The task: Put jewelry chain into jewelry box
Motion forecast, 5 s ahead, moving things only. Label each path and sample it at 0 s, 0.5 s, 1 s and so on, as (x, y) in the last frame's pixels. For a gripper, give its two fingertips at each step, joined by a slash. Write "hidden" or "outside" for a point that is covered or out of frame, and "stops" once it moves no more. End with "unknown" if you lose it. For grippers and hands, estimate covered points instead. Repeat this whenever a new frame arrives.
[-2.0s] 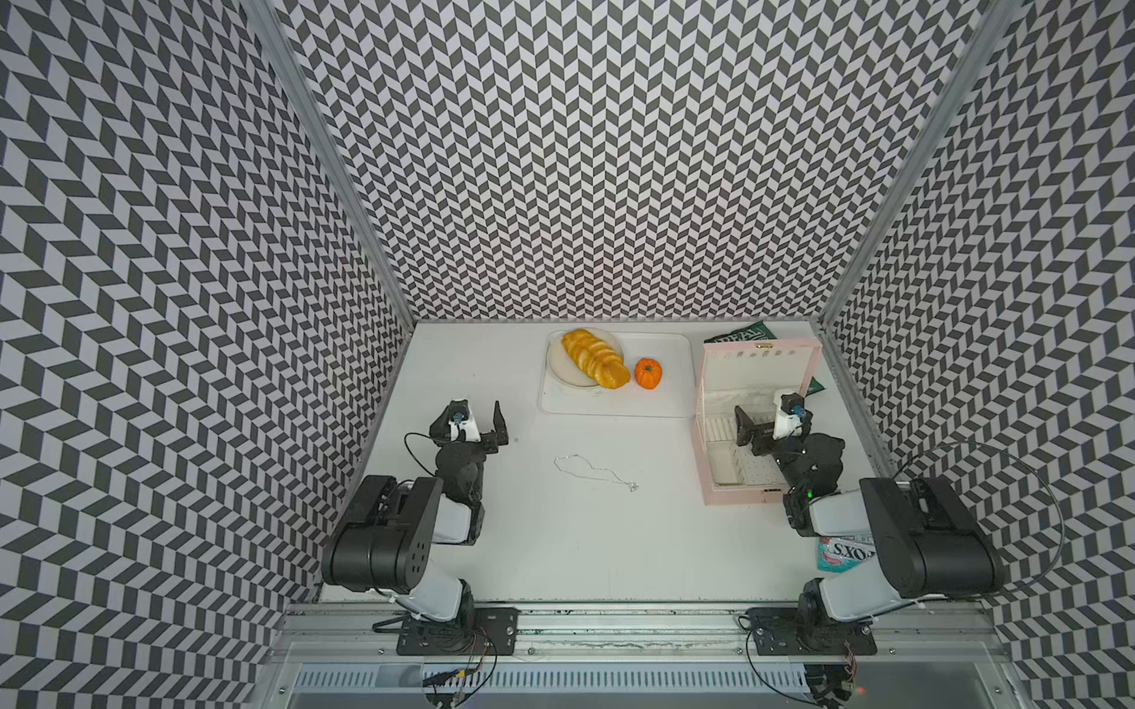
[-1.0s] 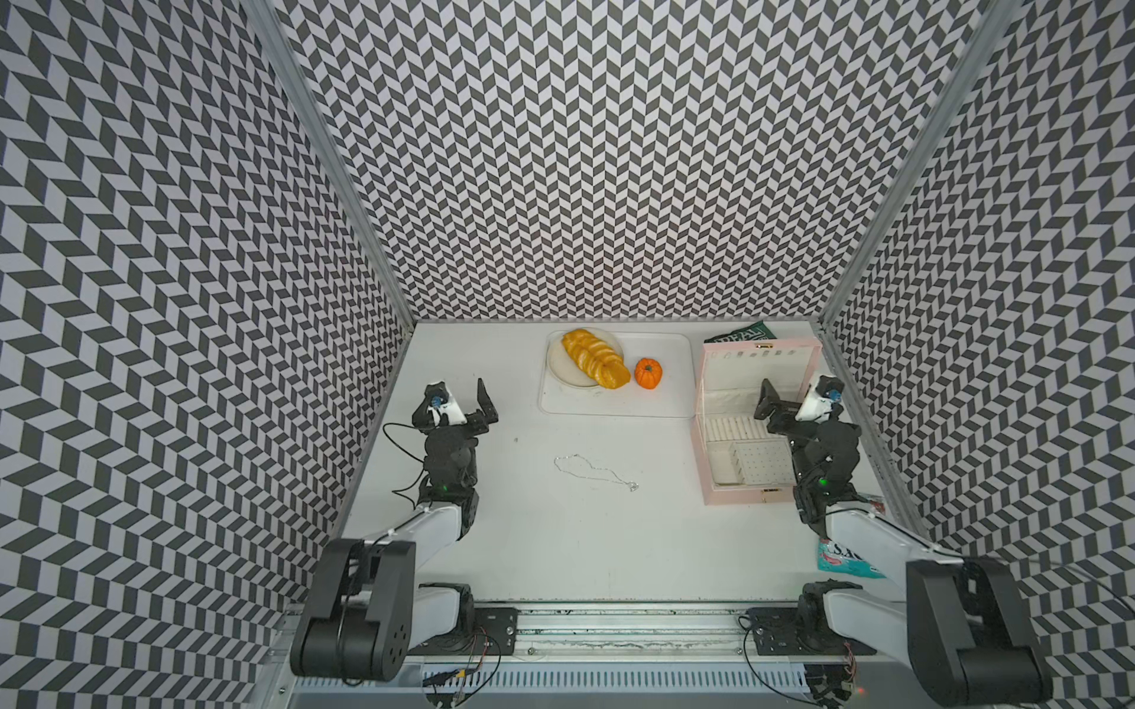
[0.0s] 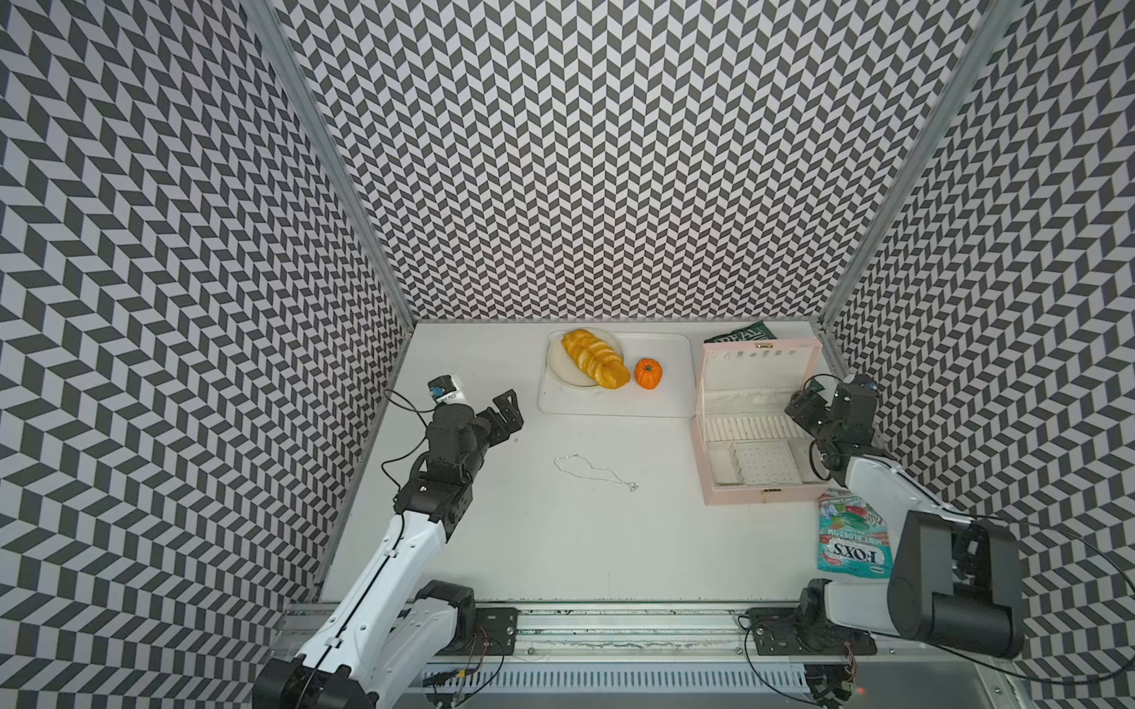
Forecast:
pink jewelry box: (754, 422) (725, 429) (697, 436) (669, 443) (658, 445) (647, 448) (637, 450) (643, 450) (653, 450) stops
thin silver chain: (594, 471) (591, 471) (587, 471) (584, 471) (579, 472) stops
robot's left gripper: (471, 413)/(511, 394) (474, 413)/(514, 394) (477, 415)/(517, 396) (478, 415)/(519, 397) (480, 416)/(520, 398) (480, 417)/(521, 399) (482, 417)/(522, 399) (483, 418)/(523, 400) (484, 419)/(524, 401) (532, 443)/(555, 437) (567, 451)/(568, 450)
robot's right gripper: (796, 394)/(821, 415) (782, 403)/(800, 419) (737, 421)/(755, 432) (697, 438)/(716, 449) (668, 445)/(688, 455) (675, 460)/(692, 464) (683, 465)/(694, 466) (696, 470)/(703, 472) (702, 472)/(717, 476) (695, 448)/(730, 451) (702, 443)/(741, 447)

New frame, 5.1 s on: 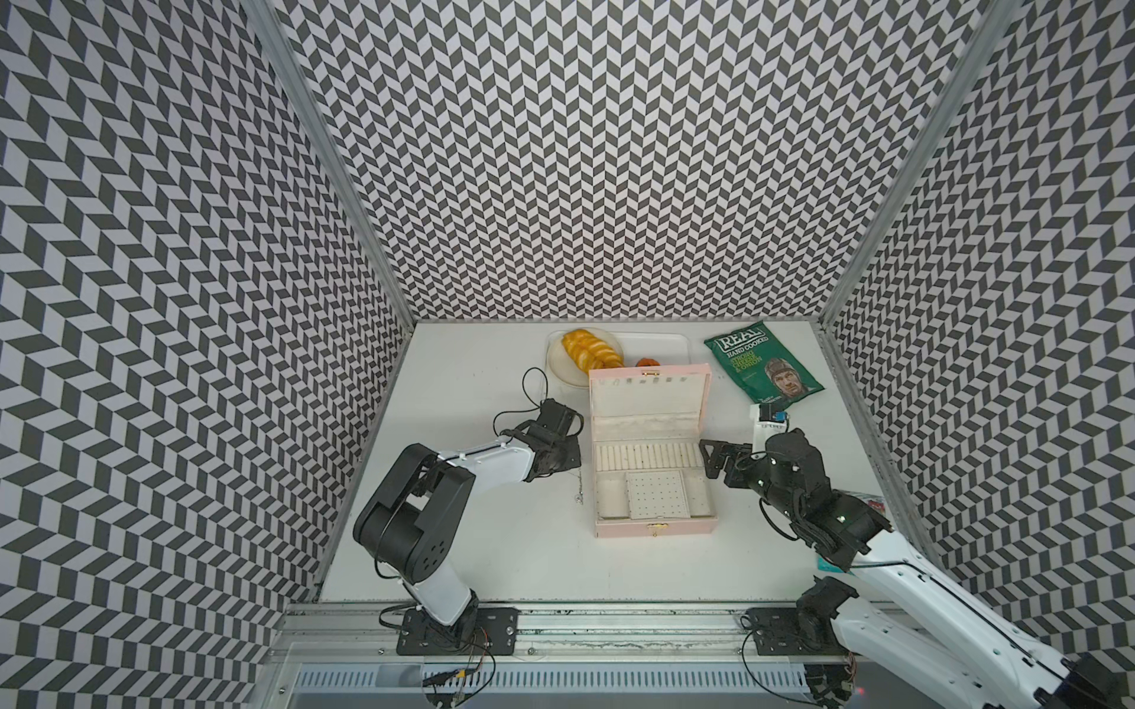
thin silver chain: (571, 473) (571, 475) (547, 476) (538, 479) stops
robot's left gripper: (567, 456)/(569, 456) (547, 455)/(548, 454) (494, 465)/(495, 464) (473, 457)/(481, 450) (490, 470)/(504, 461) (491, 468)/(505, 459) (493, 470)/(506, 461) (499, 468)/(505, 464) (492, 482)/(505, 475) (501, 479)/(503, 478) (497, 472)/(499, 471)

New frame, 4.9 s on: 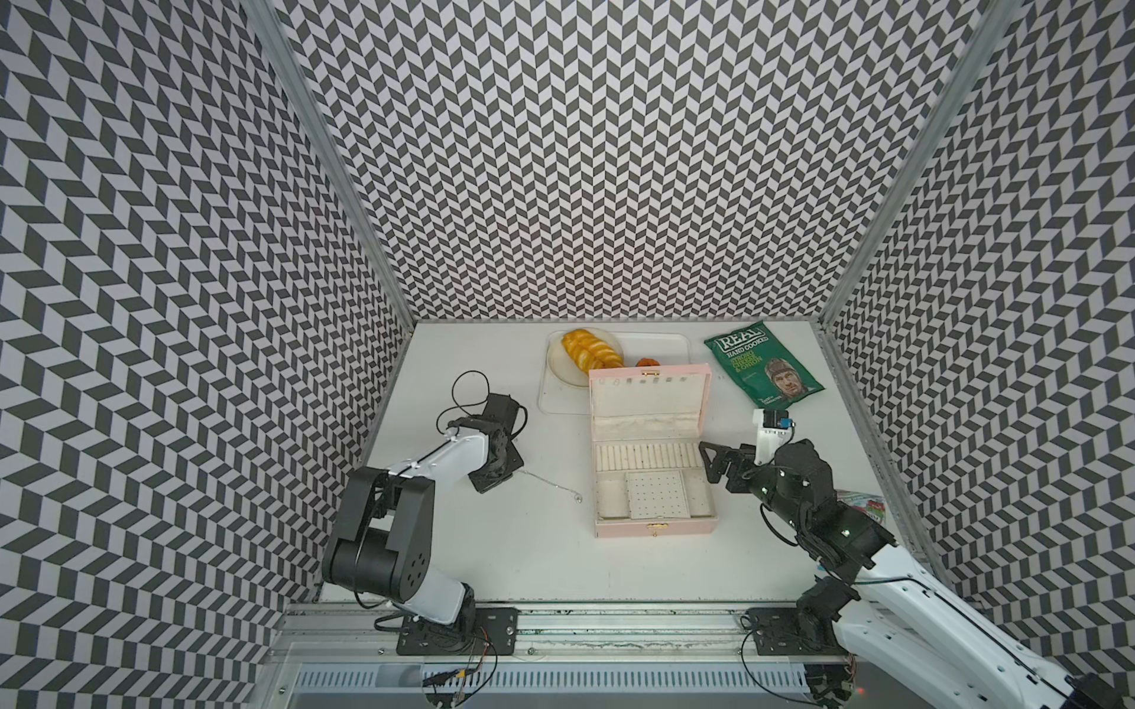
thin silver chain: (539, 480) (532, 470) (495, 427) (527, 397) (559, 383) (589, 381) (599, 378) (606, 374) (608, 372) (609, 376) (618, 394)
robot's left gripper: (498, 477)/(500, 476) (491, 435)/(493, 434) (490, 387)/(492, 386) (511, 341)/(513, 341) (569, 325)/(571, 326) (594, 328)/(596, 328) (605, 328)/(607, 329) (607, 322)/(609, 323) (609, 323)/(611, 324) (608, 323)/(610, 323) (601, 371)/(603, 371)
robot's right gripper: (702, 444)/(741, 446) (699, 441)/(739, 443) (696, 427)/(735, 429) (687, 416)/(720, 410) (652, 405)/(677, 386) (616, 415)/(631, 391) (603, 410)/(615, 389) (609, 395)/(612, 390) (610, 394)/(611, 392) (610, 394)/(611, 393) (630, 396)/(631, 395)

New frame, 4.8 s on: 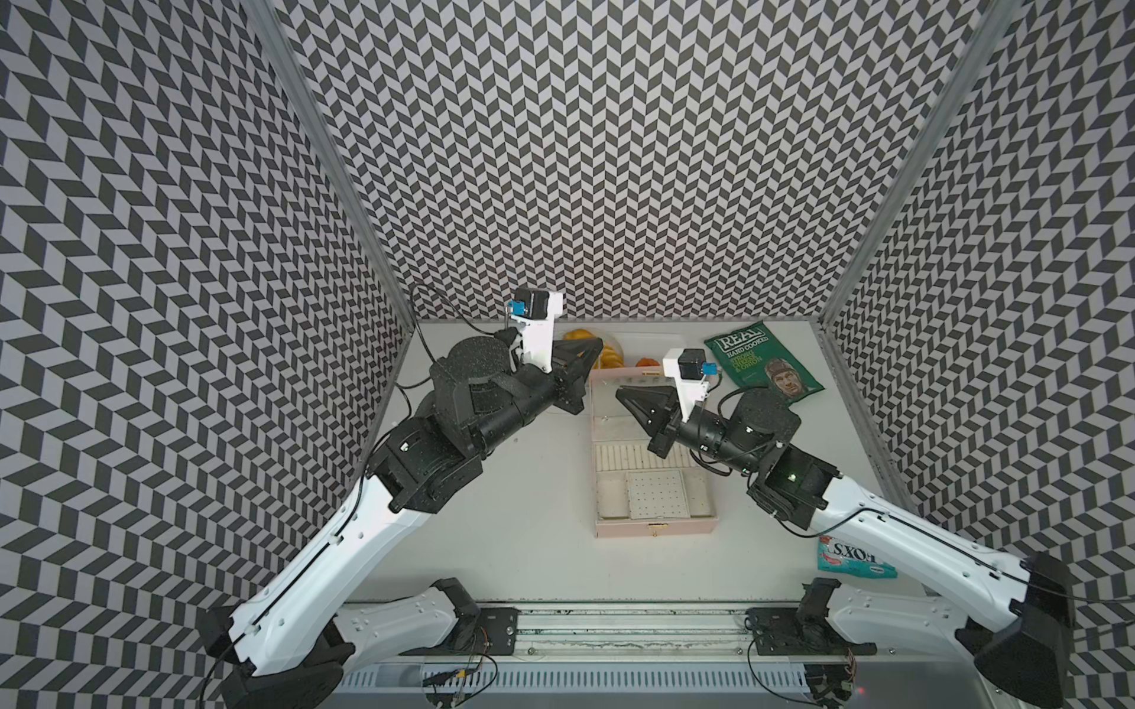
thin silver chain: (610, 379) (630, 416) (643, 426) (654, 426) (659, 418) (662, 411) stops
robot's left gripper: (599, 343)/(601, 344) (610, 399)/(611, 399) (611, 412)/(623, 407) (614, 414)/(624, 404) (615, 409)/(623, 397) (624, 399)/(630, 386) stops
robot's right gripper: (618, 392)/(618, 391) (645, 409)/(646, 408) (665, 426)/(666, 425) (687, 429)/(688, 429) (695, 429)/(696, 428) stops

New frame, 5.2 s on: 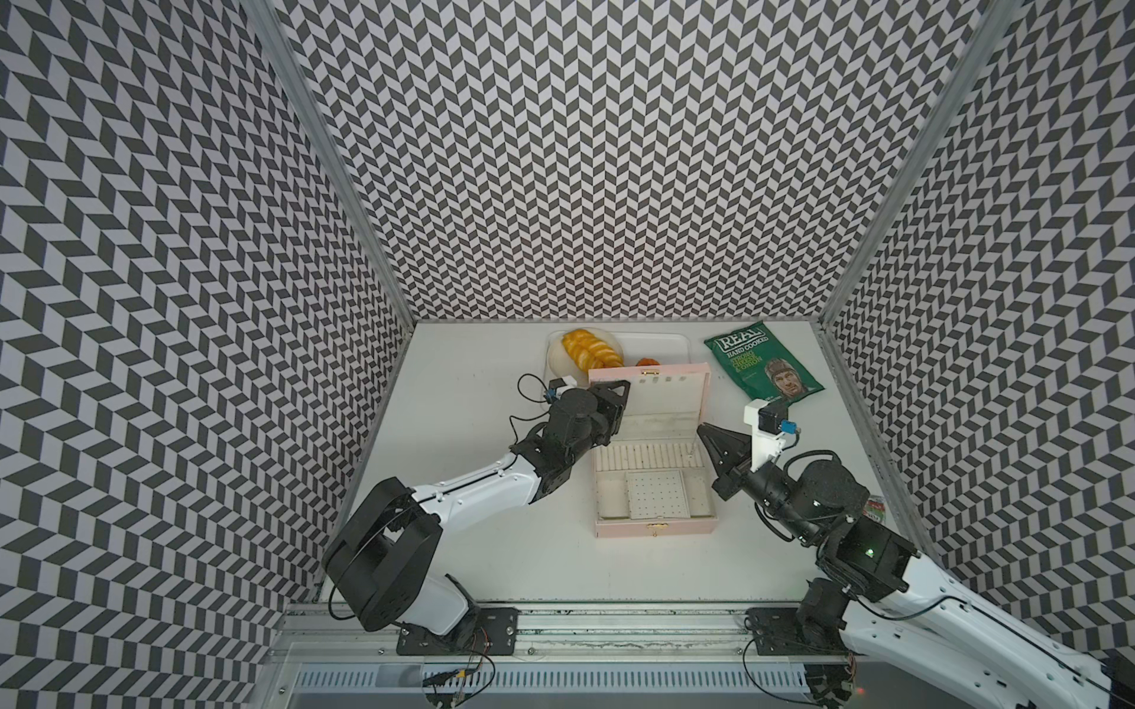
thin silver chain: (663, 408) (663, 408) (663, 408) (658, 414) (653, 421) (653, 424) (657, 426) (662, 427) (659, 427) (651, 426) (642, 419)
robot's left gripper: (623, 399)/(627, 384) (624, 400)/(628, 385) (625, 401)/(629, 385) (614, 392)/(626, 377) (612, 391)/(630, 395) (633, 416)/(647, 428) (648, 421)/(660, 434) (656, 416)/(667, 426) (663, 418)/(665, 421) (648, 417)/(650, 419) (625, 410)/(627, 411)
robot's right gripper: (699, 428)/(700, 427) (699, 428)/(700, 427) (699, 428)/(700, 427) (691, 428)/(692, 427) (671, 414)/(672, 413) (661, 407)/(662, 406) (662, 408)/(663, 407) (662, 408)/(663, 407) (664, 409)/(665, 408) (659, 410)/(660, 409) (644, 403)/(645, 402)

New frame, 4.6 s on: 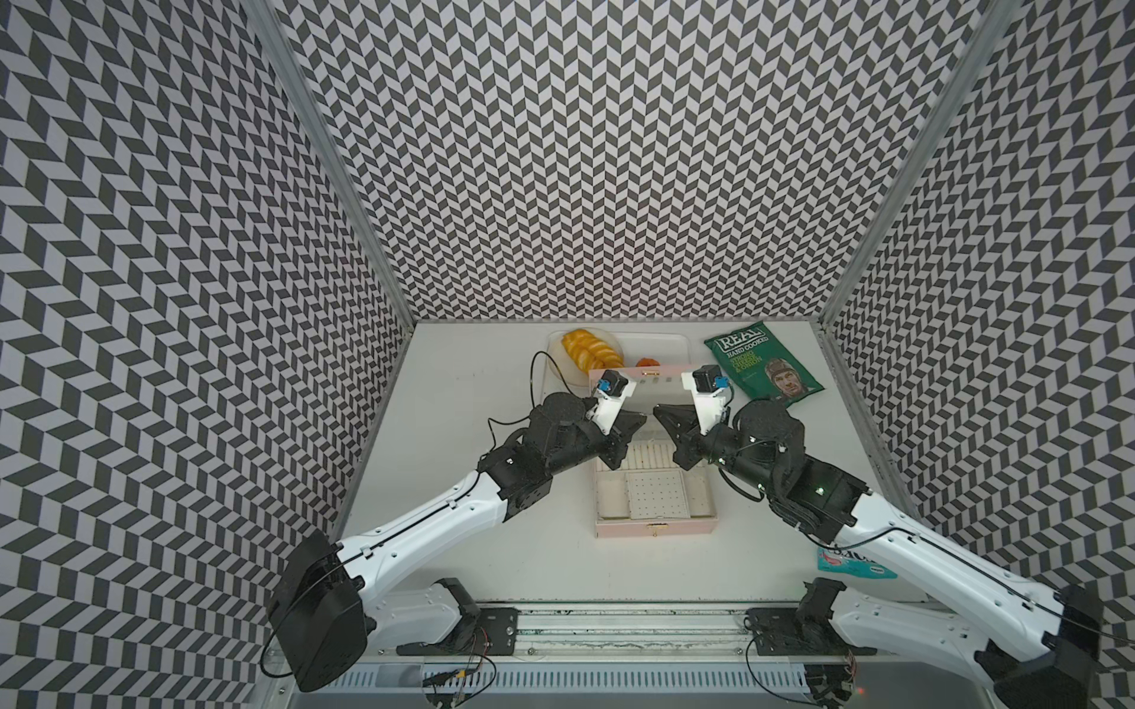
thin silver chain: (649, 425) (640, 418) (631, 410) stops
robot's left gripper: (642, 416)/(643, 417) (624, 409)/(626, 410) (623, 395)/(625, 396) (615, 386)/(616, 387) (616, 384)/(618, 385) (614, 384)/(616, 384) (613, 383)/(614, 383) (613, 385)/(615, 386) (616, 387)/(617, 387) (626, 394)/(627, 395) (627, 407)/(629, 408)
robot's right gripper: (655, 409)/(656, 409) (642, 401)/(643, 400) (634, 394)/(635, 394) (634, 387)/(635, 387) (634, 383)/(635, 383) (635, 381)/(636, 380) (634, 379)/(635, 379) (633, 379)/(634, 379) (634, 383)/(634, 383) stops

